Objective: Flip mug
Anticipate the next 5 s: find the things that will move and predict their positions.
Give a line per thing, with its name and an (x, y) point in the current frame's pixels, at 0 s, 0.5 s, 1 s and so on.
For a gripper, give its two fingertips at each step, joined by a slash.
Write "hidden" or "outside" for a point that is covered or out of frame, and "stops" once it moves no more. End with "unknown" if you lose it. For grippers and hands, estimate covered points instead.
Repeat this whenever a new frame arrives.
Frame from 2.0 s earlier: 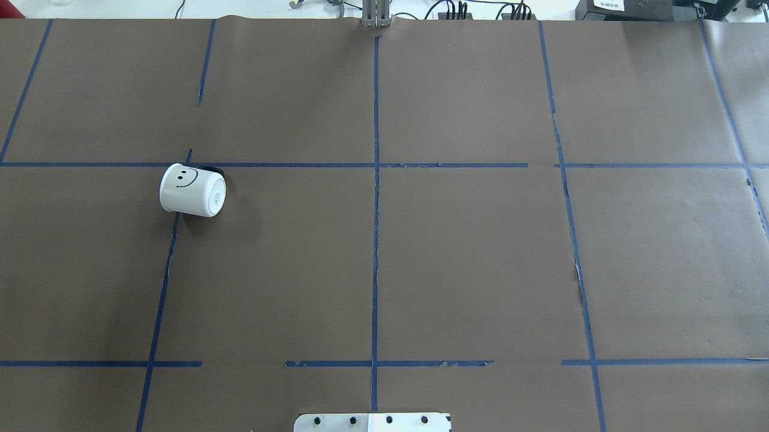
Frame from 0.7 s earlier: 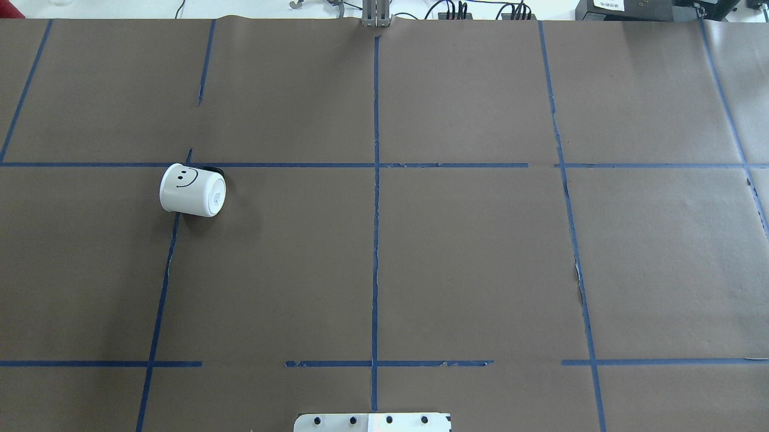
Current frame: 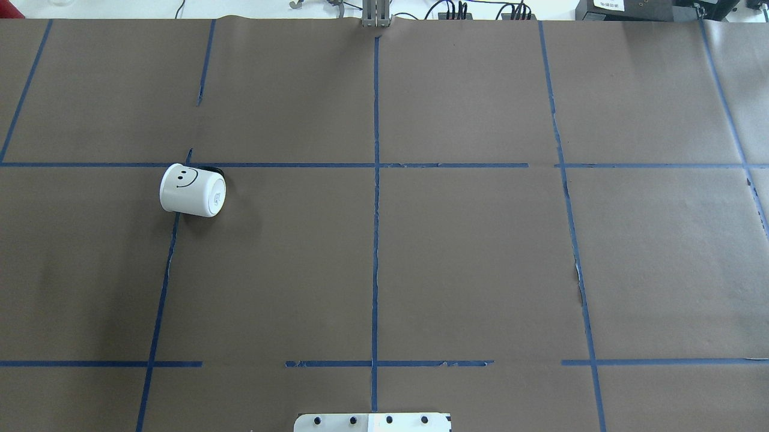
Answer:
robot's left gripper: outside outside (8, 146)/(39, 128) (46, 139)/(69, 115) (106, 149)/(122, 123) (123, 160)/(138, 138) (123, 172)/(138, 158) (131, 154)/(140, 137) (158, 163)/(162, 143) (164, 174)/(168, 154) (176, 182)/(181, 162)

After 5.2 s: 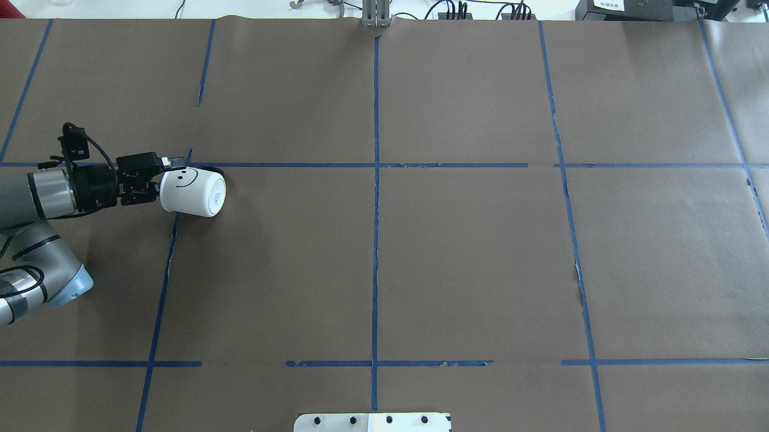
white smiley mug: (192, 190) (194, 191) (198, 188) (208, 163) (242, 139) (288, 144) (331, 163) (360, 178) (367, 185) hidden hidden
robot's left gripper: (180, 184)/(185, 165) (190, 185)/(193, 176) (195, 176)/(196, 172) (198, 151)/(198, 149) (241, 125)/(242, 123) (309, 120)/(311, 118) (363, 148)/(366, 147) (374, 175)/(376, 174) (380, 184)/(382, 183) (386, 186)/(388, 185) (390, 191)/(392, 190)

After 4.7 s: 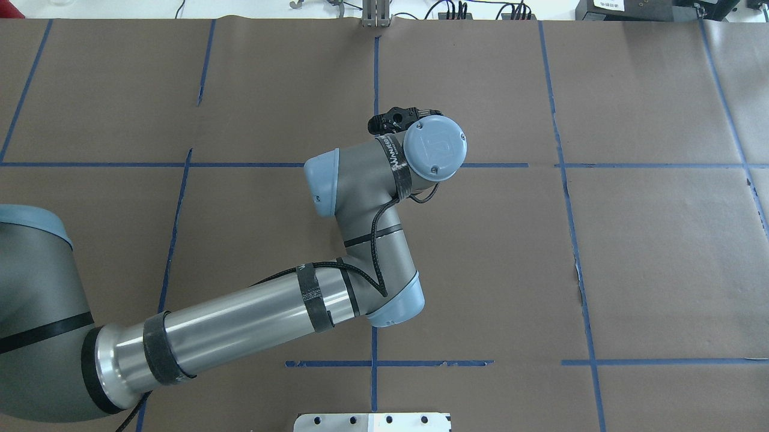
robot's left gripper: (388, 190)/(391, 189) (390, 191)/(394, 190) (380, 190)/(408, 183) (348, 149)/(394, 140) (234, 93)/(288, 91) (24, 66)/(87, 77) outside outside outside outside outside

